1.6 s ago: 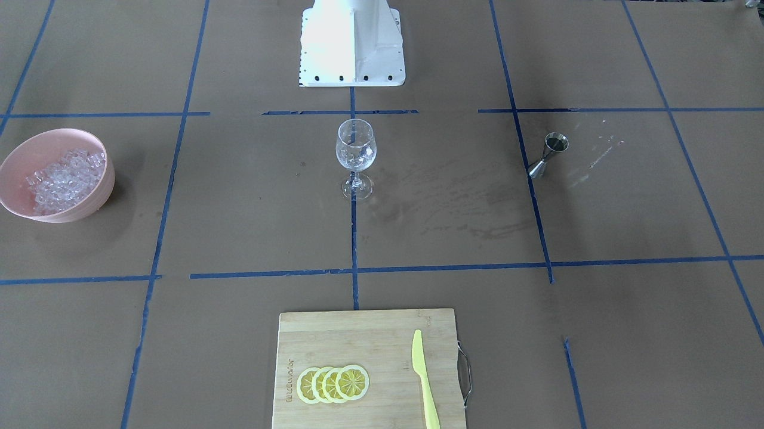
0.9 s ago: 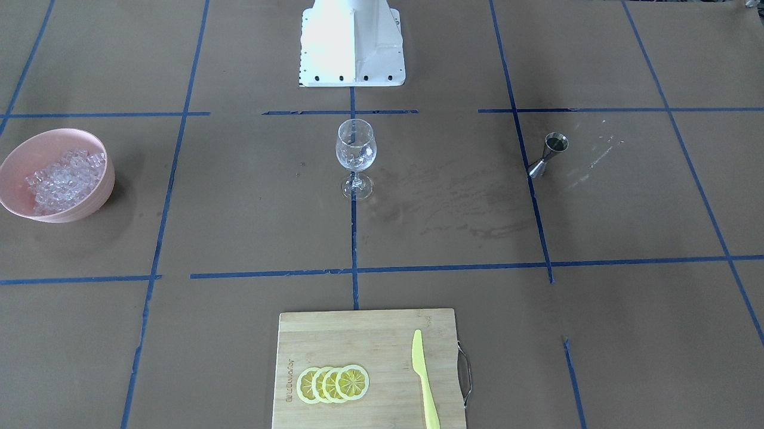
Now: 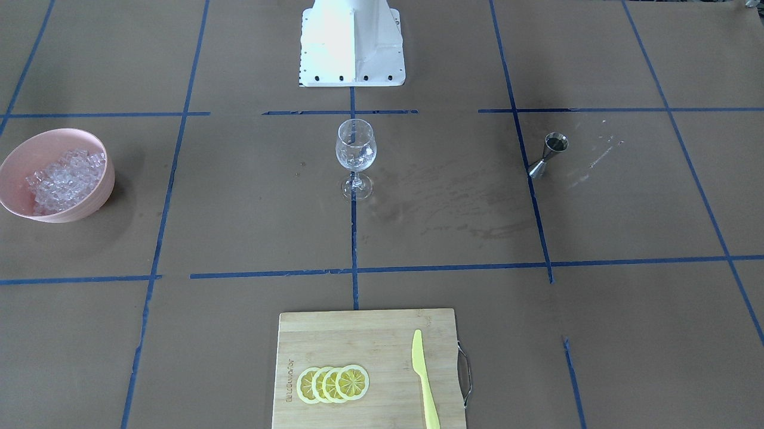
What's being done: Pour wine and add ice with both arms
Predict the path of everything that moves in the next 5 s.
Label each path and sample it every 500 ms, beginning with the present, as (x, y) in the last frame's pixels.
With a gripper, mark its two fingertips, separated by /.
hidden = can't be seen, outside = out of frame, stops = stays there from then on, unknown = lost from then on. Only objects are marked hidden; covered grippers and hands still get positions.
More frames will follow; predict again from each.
robot's left gripper: outside outside outside outside/(715, 122) (674, 154)/(625, 135) (609, 152)/(564, 140) (587, 144)/(545, 137) (581, 144)/(539, 140) (570, 154)/(530, 149) (566, 160)/(528, 157) (557, 164)/(533, 162)

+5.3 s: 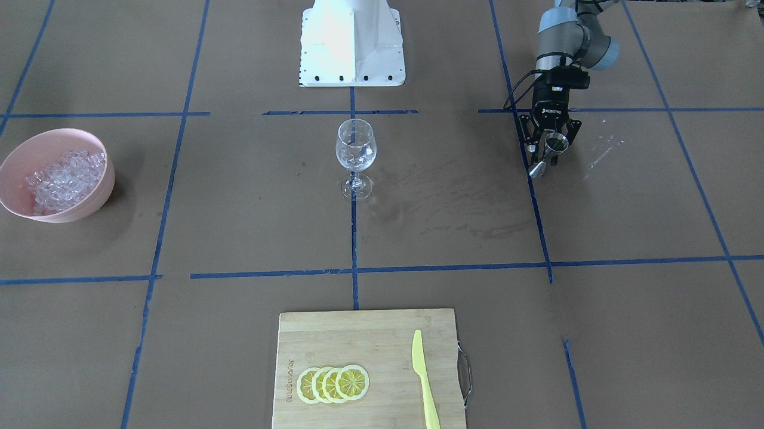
steel jigger: (548, 155) (548, 155) (549, 155) (547, 149) (544, 140) (525, 135) (498, 132) (461, 134) (423, 135) (404, 136) (394, 137)
robot's left gripper: (553, 165)/(535, 163) (553, 165)/(535, 163) (552, 165)/(537, 164) (549, 164)/(540, 163) (546, 153)/(537, 151) (526, 147)/(516, 145) (499, 146)/(489, 144) (457, 151)/(447, 149) (421, 153)/(411, 151) (404, 152)/(394, 151) (401, 153)/(393, 153)

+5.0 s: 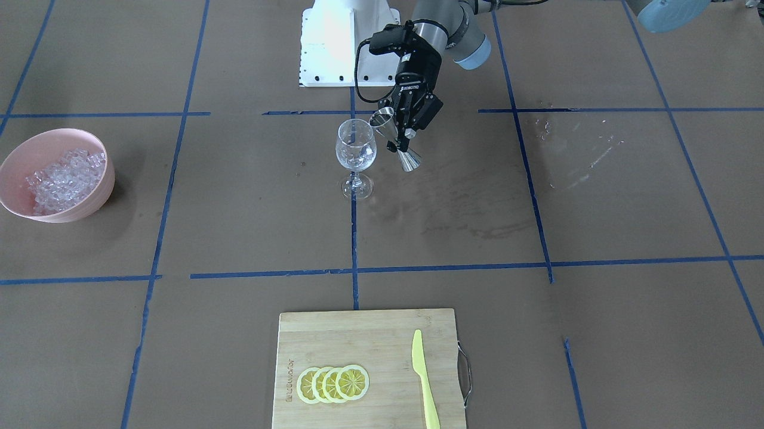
steel jigger: (394, 137) (393, 135) (392, 133) (392, 131) (392, 130) (386, 127) (384, 123) (396, 122) (414, 122) (474, 116) (531, 109)
robot's left gripper: (401, 153)/(393, 153) (396, 147)/(389, 149) (399, 145)/(395, 148) (400, 143)/(396, 147) (395, 141)/(394, 146) (389, 138)/(390, 143) (386, 134)/(388, 140) (394, 130)/(393, 136) (416, 133)/(413, 138) (469, 130)/(464, 135) (540, 118)/(532, 122)

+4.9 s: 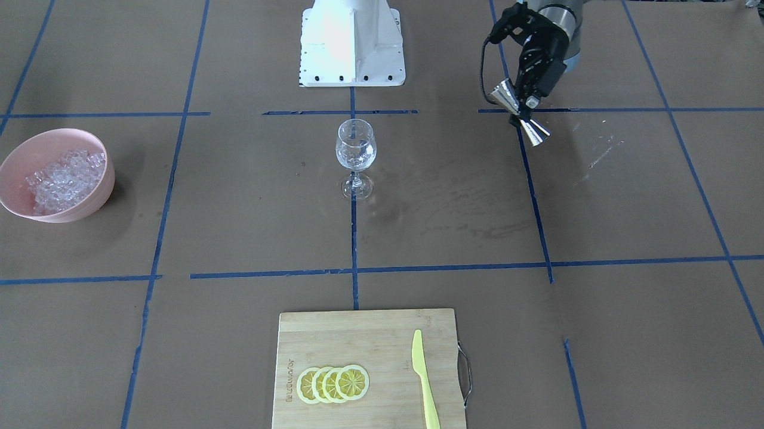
steel jigger: (519, 112) (565, 102) (577, 105) (571, 122) (566, 139) (563, 148) (561, 153) (559, 158) stops
robot's left gripper: (521, 121)/(514, 126) (571, 113)/(561, 113) (576, 119)/(565, 116) (576, 135)/(566, 132) (563, 152)/(554, 148) (561, 163)/(552, 159) (561, 167)/(552, 164) (555, 169)/(546, 166) stops

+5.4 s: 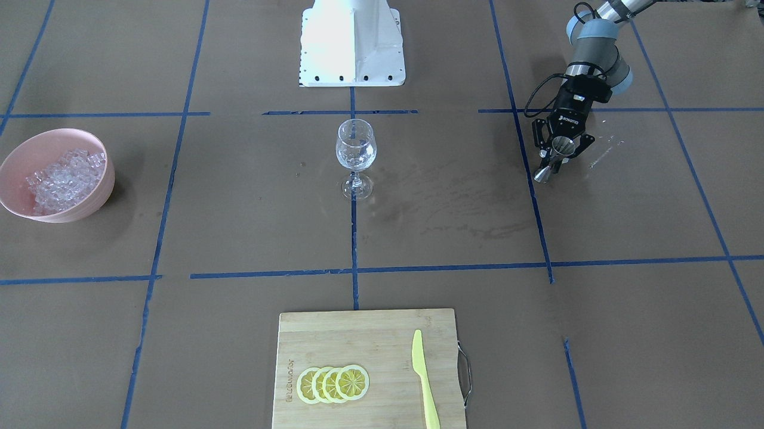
robot's left gripper: (554, 172)/(543, 169) (567, 170)/(532, 158) (577, 167)/(538, 154) (598, 171)/(555, 157) (652, 198)/(601, 182) outside/(715, 206) outside outside outside stops
robot's right gripper: outside outside outside outside outside outside outside outside outside outside (14, 154)/outside

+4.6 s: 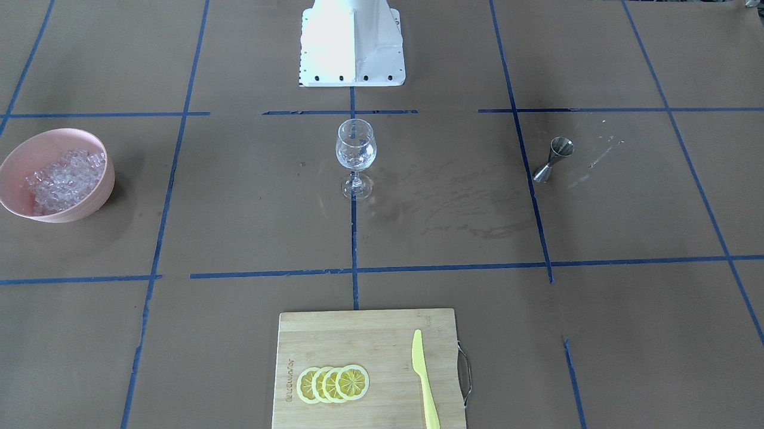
clear ice cube: (57, 178) (57, 178) (57, 178) (57, 178) (57, 178) (57, 178) (58, 178) (66, 173) (97, 166) (158, 153) (258, 132)
robot's right gripper: outside (26, 157)/outside (66, 165)/(21, 176) (78, 168)/(41, 179) (77, 173)/(44, 183) (74, 175)/(47, 182) (73, 176)/(50, 182) (79, 171)/(64, 176) (93, 165)/(78, 171) (163, 152)/(145, 158) (273, 118)/(255, 123)

